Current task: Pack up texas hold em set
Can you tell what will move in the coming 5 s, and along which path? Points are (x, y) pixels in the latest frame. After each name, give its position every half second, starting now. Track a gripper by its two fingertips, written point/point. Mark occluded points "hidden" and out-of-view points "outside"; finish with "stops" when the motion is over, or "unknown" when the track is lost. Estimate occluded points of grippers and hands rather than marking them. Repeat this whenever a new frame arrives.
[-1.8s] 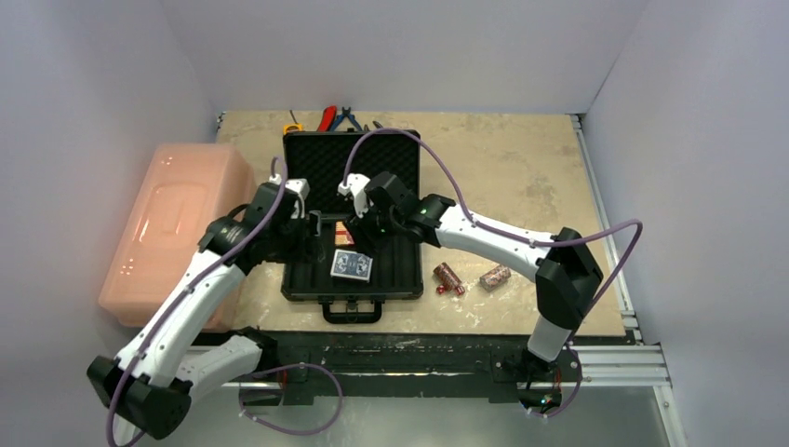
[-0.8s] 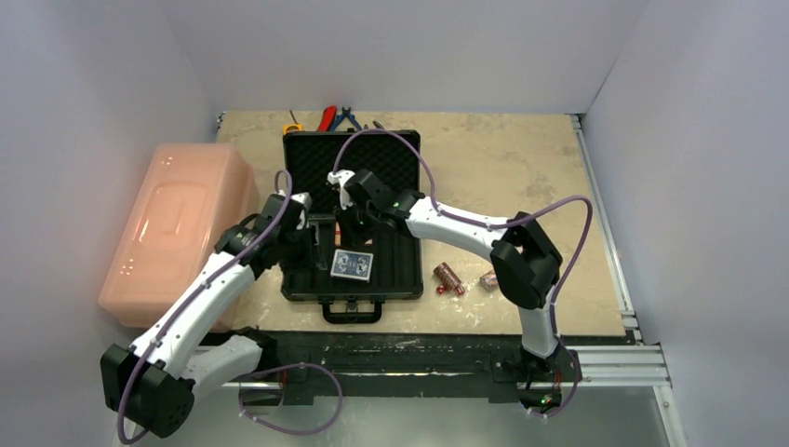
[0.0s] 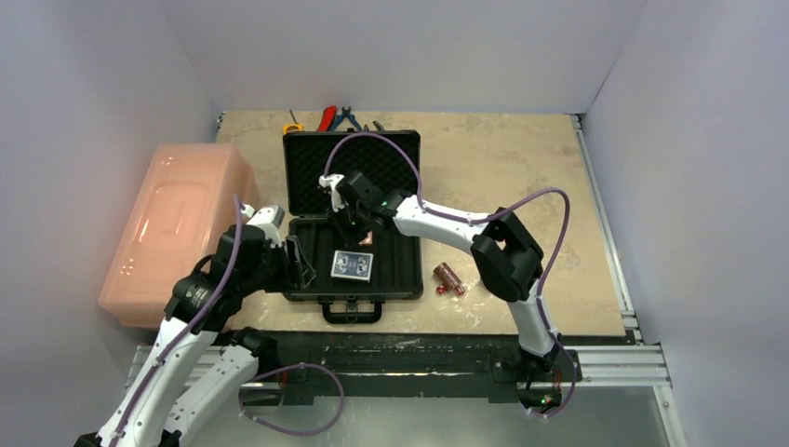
robot's right gripper: (335, 246)/(338, 244) (335, 250)/(338, 248) (336, 252)/(339, 250) (342, 249)/(346, 246) (351, 252)/(355, 250) (355, 256)/(358, 254) (355, 257)/(358, 255) (353, 257)/(362, 251) (355, 253)/(368, 244) (356, 257)/(361, 253) (347, 276)/(350, 272)

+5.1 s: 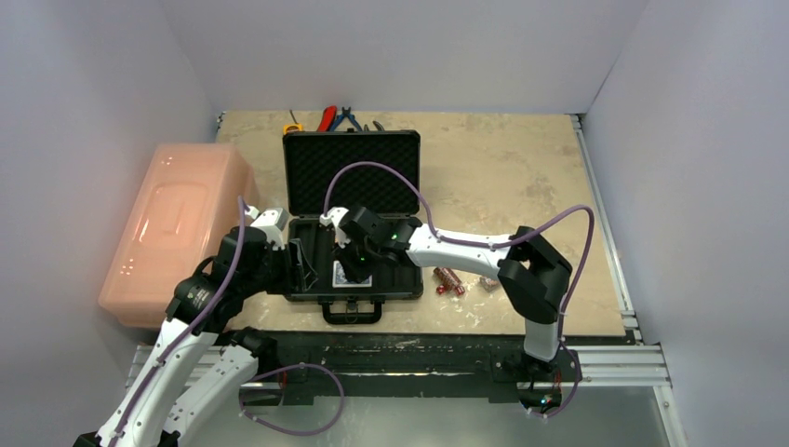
robot's right gripper: (347, 278)/(351, 275) (347, 278)/(350, 274) (348, 279)/(351, 275) (346, 280)/(351, 274) (340, 260)/(355, 243) (374, 243)/(401, 226) (421, 248)/(454, 238) (427, 275)/(457, 266) (434, 280)/(456, 274) (440, 283)/(454, 278) (440, 281)/(453, 277)

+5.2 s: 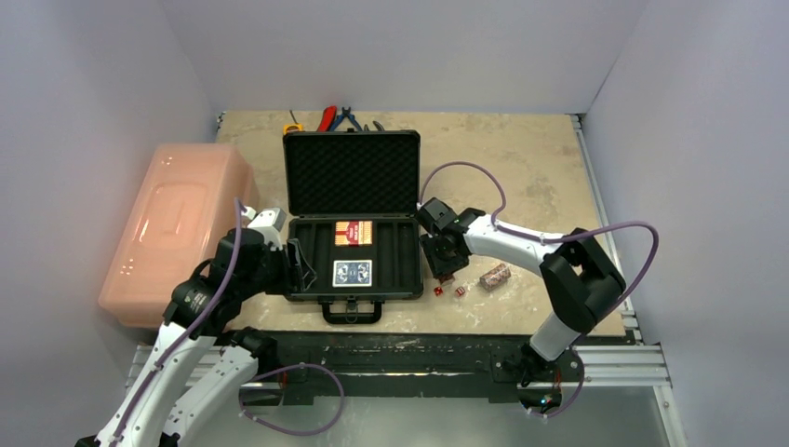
dark red poker chip stack: (443, 269) (447, 253) (449, 254) (449, 254) (449, 253) (449, 253) (446, 240) (440, 233) (427, 231) (413, 231) (411, 238)
robot's right gripper: (438, 275)/(451, 271) (443, 259)/(456, 256) (439, 260)/(461, 255) (442, 260)/(459, 255) (442, 260)/(458, 255) (444, 259)/(456, 255) (441, 244)/(454, 240) (436, 237)/(450, 235) (419, 231)/(432, 231) (407, 231)/(419, 233) (404, 238)/(416, 240)

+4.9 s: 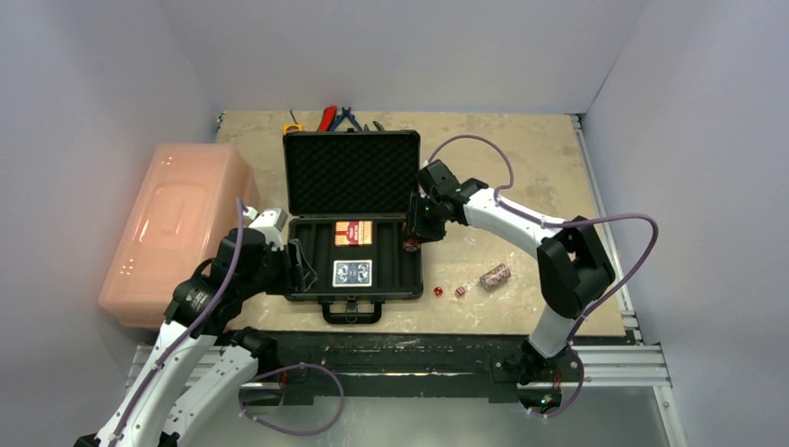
robot's right gripper: (404, 238)/(417, 240) (400, 234)/(412, 236) (394, 232)/(416, 237) (400, 234)/(416, 235) (397, 252)/(407, 252) (402, 262)/(407, 262) (400, 259)/(404, 259) (400, 253)/(403, 253) (399, 241)/(403, 241) (406, 214)/(430, 214) (433, 215)/(470, 219)

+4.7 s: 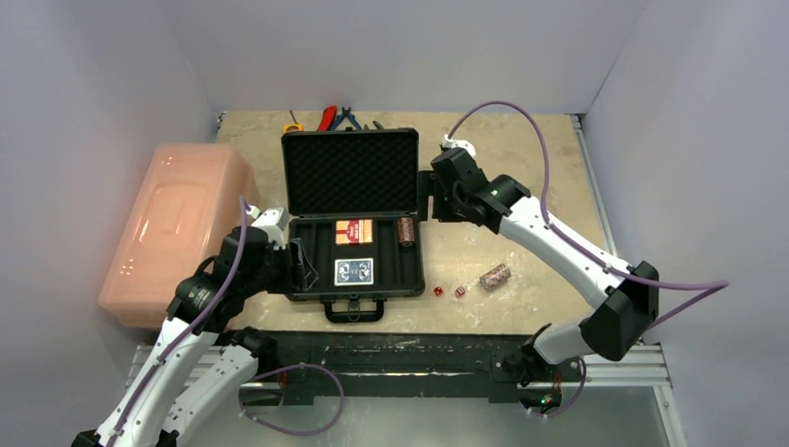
red and white poker chip stack: (494, 278) (494, 278) (494, 278) (494, 278) (494, 278) (494, 278) (497, 263) (494, 243) (477, 235) (448, 237) (426, 247)
robot's left gripper: (297, 276)/(316, 276) (299, 277)/(317, 277) (301, 275)/(319, 276) (304, 275)/(323, 277) (309, 277)/(328, 280) (314, 272)/(332, 276) (316, 266)/(335, 270) (309, 267)/(328, 272) (305, 272)/(324, 275) stops
robot's right gripper: (420, 211)/(451, 212) (441, 223)/(477, 232) (463, 240)/(494, 260) (481, 261)/(508, 285) (490, 266)/(509, 287) (492, 273)/(500, 282) (494, 262)/(505, 271) (490, 236)/(503, 241) (471, 229)/(484, 232) (437, 236)/(450, 235) (415, 246)/(428, 243)

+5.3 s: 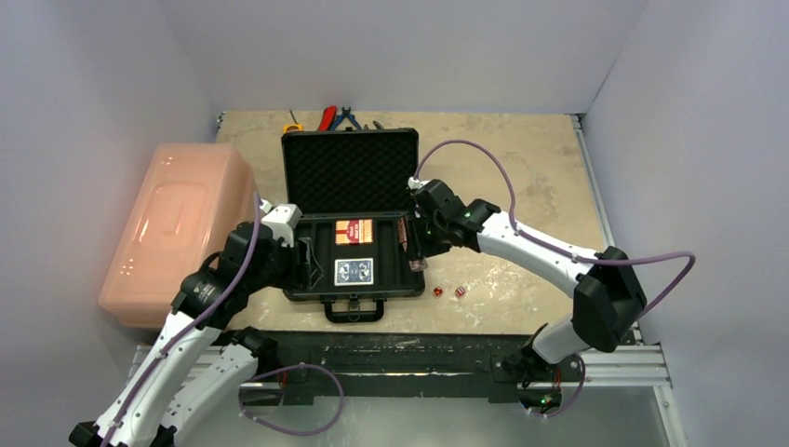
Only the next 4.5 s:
robot's right gripper: (409, 255)/(421, 253) (404, 256)/(416, 253) (404, 258)/(416, 255) (405, 257)/(417, 256) (403, 256)/(421, 255) (403, 252)/(423, 250) (409, 250)/(421, 247) (407, 270)/(409, 270) stops

